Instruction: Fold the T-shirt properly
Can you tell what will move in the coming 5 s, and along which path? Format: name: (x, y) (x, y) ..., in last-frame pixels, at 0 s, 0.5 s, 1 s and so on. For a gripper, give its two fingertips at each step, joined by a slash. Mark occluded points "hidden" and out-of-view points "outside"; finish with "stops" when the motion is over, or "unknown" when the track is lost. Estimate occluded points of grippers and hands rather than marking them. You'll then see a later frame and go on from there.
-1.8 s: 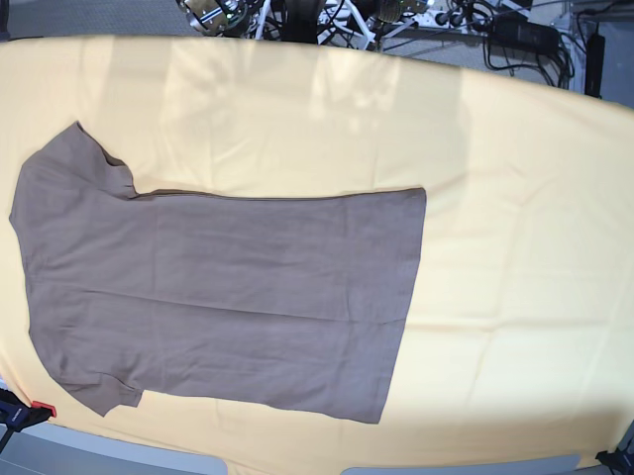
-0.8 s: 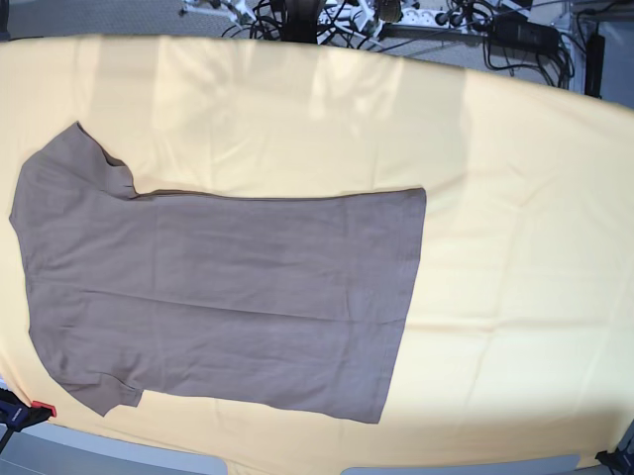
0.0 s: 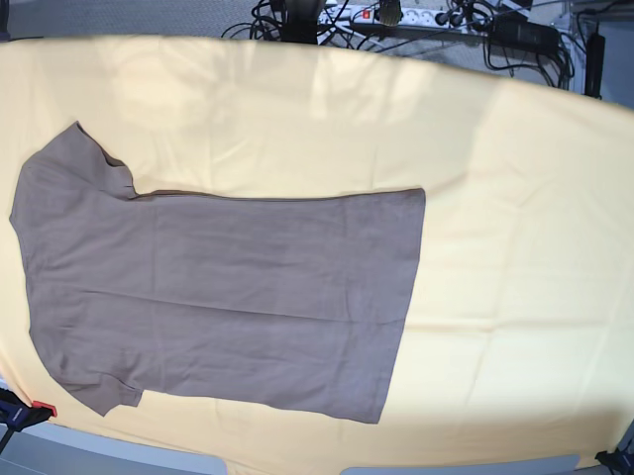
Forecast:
grey-brown T-shirt: (207, 290) (207, 290) (207, 290) (207, 290) (207, 290) (207, 290) (207, 291) (205, 288) (217, 259) (226, 228) (232, 197)
robot's left gripper: outside (470, 16)/(470, 15) (477, 74)/(476, 73) (474, 151)/(474, 150) (426, 175)/(426, 175) (385, 242)/(383, 204) (380, 246)/(378, 208) (389, 243)/(388, 241) (407, 195)/(407, 192) (429, 106)/(429, 103) (421, 97)/(422, 94)
robot's right gripper: outside outside (48, 53)/(47, 54) (81, 132)/(80, 134) (78, 147)/(77, 148) (109, 131)/(80, 151) (90, 145)/(65, 164) (86, 157)/(84, 159) (85, 134)/(83, 137) (87, 72)/(85, 75) (79, 87)/(77, 90)

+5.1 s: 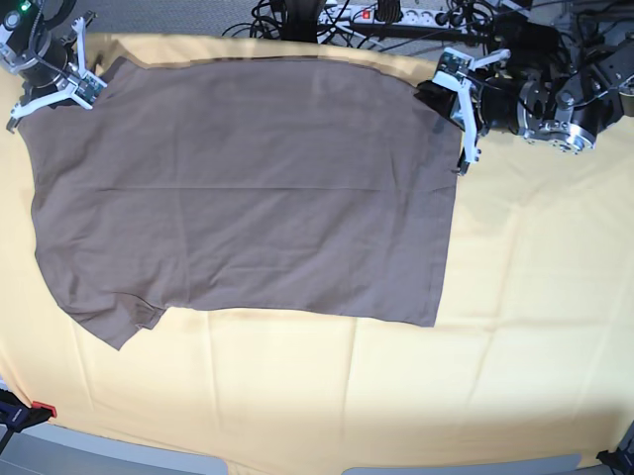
grey-brown T-shirt: (234, 191) (234, 208) (233, 221) stops
robot's left gripper: (416, 103)/(417, 101) (402, 177)/(402, 175) (405, 213)/(405, 210) (404, 234)/(404, 194) (430, 192)/(435, 154) (433, 170)/(439, 136) (413, 207)/(414, 172) (418, 203)/(418, 167) (426, 195)/(429, 161) (422, 209)/(422, 190) (426, 180)/(426, 178)
robot's right gripper: (80, 97)/(78, 100) (78, 148)/(76, 150) (80, 178)/(78, 180) (92, 165)/(69, 190) (92, 131)/(71, 161) (65, 123)/(43, 149) (59, 134)/(37, 160) (57, 137)/(34, 161) (58, 138)/(35, 162) (58, 139)/(36, 161) (51, 132)/(49, 135)

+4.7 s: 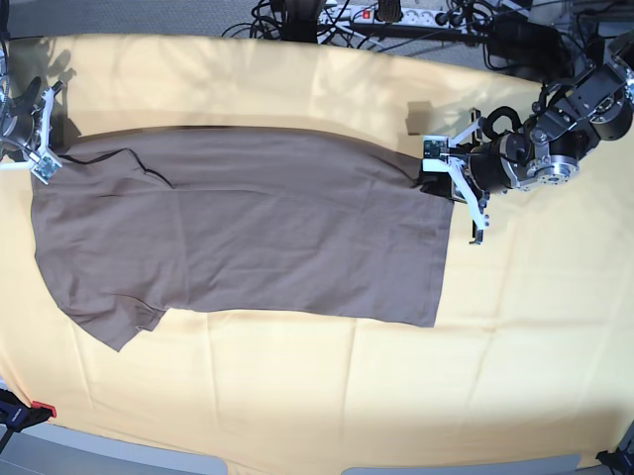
grey-brown T-shirt: (234, 226) (234, 222) (236, 213) (240, 195) (242, 184) (242, 181) stops
robot's left gripper: (422, 200)/(422, 199) (435, 165)/(435, 163) (442, 157)/(443, 155) (464, 132)/(464, 131) (463, 122)/(463, 120) (468, 169)/(473, 131) (460, 241)/(451, 203) (486, 316)/(462, 298) (452, 299)/(430, 292) (413, 278)/(412, 278) (417, 283)/(416, 282)
robot's right gripper: (48, 149)/(46, 151) (49, 129)/(48, 131) (47, 126)/(45, 128) (50, 101)/(48, 104) (51, 81)/(49, 83) (43, 98)/(26, 123) (35, 131)/(15, 154) (38, 140)/(16, 161) (37, 158)/(15, 178) (44, 206)/(15, 218) (27, 296)/(11, 284)

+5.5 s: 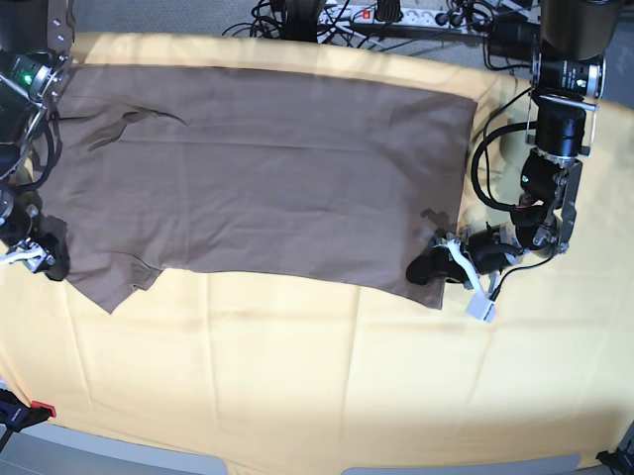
grey-brown T-shirt: (243, 179) (244, 180) (253, 236) (247, 210) (242, 198) (241, 193) stops
robot's left gripper: (417, 283)/(416, 282) (418, 287)/(417, 287) (428, 350)/(427, 349) (416, 283)/(415, 283) (419, 275)/(418, 274) (417, 244)/(417, 244) (425, 257)/(411, 243) (424, 250)/(410, 236) (424, 250)/(410, 236) (424, 252)/(409, 238) (423, 256)/(409, 242)
robot's right gripper: (70, 278)/(55, 266) (65, 273)/(63, 272) (60, 322)/(58, 321) (77, 265)/(75, 265) (46, 252)/(44, 252) (51, 246)/(49, 246) (69, 282)/(44, 280) (93, 272)/(72, 272) (88, 270)/(61, 267) (85, 280)/(84, 280) (100, 229)/(99, 229)

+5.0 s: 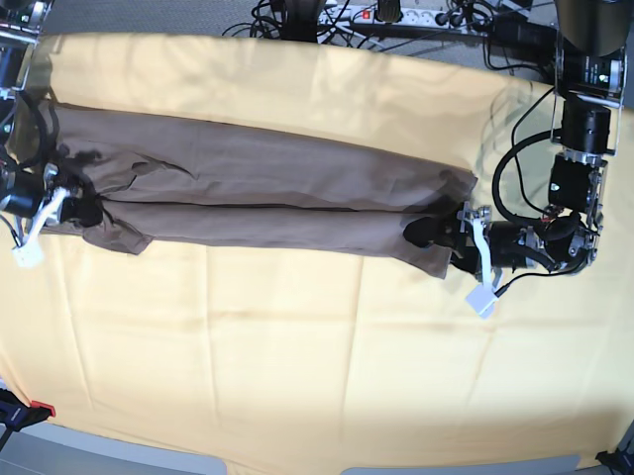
grey-brown T-shirt: (241, 190) (239, 189) (238, 188) (238, 188) (237, 188) (237, 188) (237, 188) (237, 188) (228, 187) (219, 185) (192, 183)
robot's left gripper: (423, 256)/(409, 242) (441, 261)/(426, 248) (483, 293)/(467, 279) (549, 269)/(533, 268) (479, 249)/(462, 248) (433, 239)/(414, 236) (475, 243)/(455, 239) (444, 223)/(426, 216) (410, 210)/(408, 209) (374, 219)/(373, 218) (289, 221)/(288, 219)
robot's right gripper: (100, 229)/(99, 229) (87, 176)/(86, 176) (66, 200)/(47, 211) (85, 201)/(84, 202) (88, 196)/(87, 197) stops

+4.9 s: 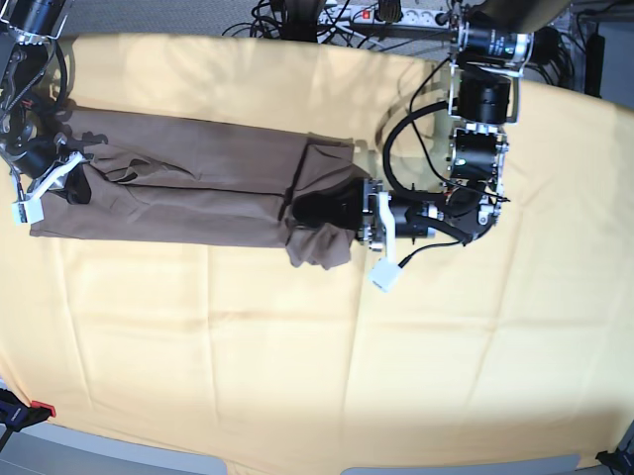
grey-brown T-shirt: (193, 183) (185, 183) (181, 183) (180, 183) (179, 183) (179, 183) (179, 183) (179, 183) (179, 183) (177, 183) (166, 185)
robot's left gripper: (304, 221)/(303, 219) (270, 233)/(257, 221) (248, 241)/(241, 235) (219, 235)/(219, 235) (282, 240)/(278, 235) (359, 241)/(348, 229) (383, 241)/(371, 228) stops
robot's right gripper: (91, 198)/(90, 198) (92, 197)/(91, 198) (93, 197)/(91, 198) (94, 200)/(92, 201) (65, 247)/(34, 245) (48, 181)/(23, 169) (79, 174)/(62, 166) (72, 169)/(55, 163) (85, 170)/(71, 163) (74, 170)/(72, 169) (61, 189)/(58, 189)

